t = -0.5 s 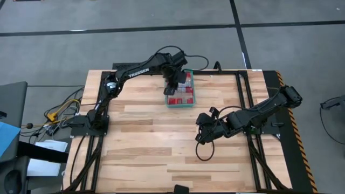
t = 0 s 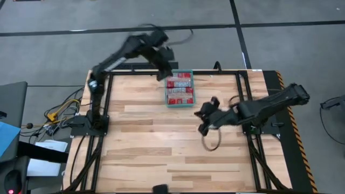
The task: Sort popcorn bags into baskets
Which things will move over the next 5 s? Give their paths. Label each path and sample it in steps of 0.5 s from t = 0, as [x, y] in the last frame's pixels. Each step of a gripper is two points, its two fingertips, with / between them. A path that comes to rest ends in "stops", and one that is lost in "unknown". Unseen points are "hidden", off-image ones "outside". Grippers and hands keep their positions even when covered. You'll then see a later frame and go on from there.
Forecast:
robot's left gripper: [172, 70]/[172, 75] [161, 73]/[160, 76] [159, 93]/[160, 95] [141, 96]/[142, 98] [133, 99]/[134, 100] [135, 103]/[135, 104] stops
robot's right gripper: [195, 114]/[195, 113] [221, 88]/[222, 87] [221, 99]/[222, 99] [219, 103]/[219, 102] [218, 104]/[218, 104] stops

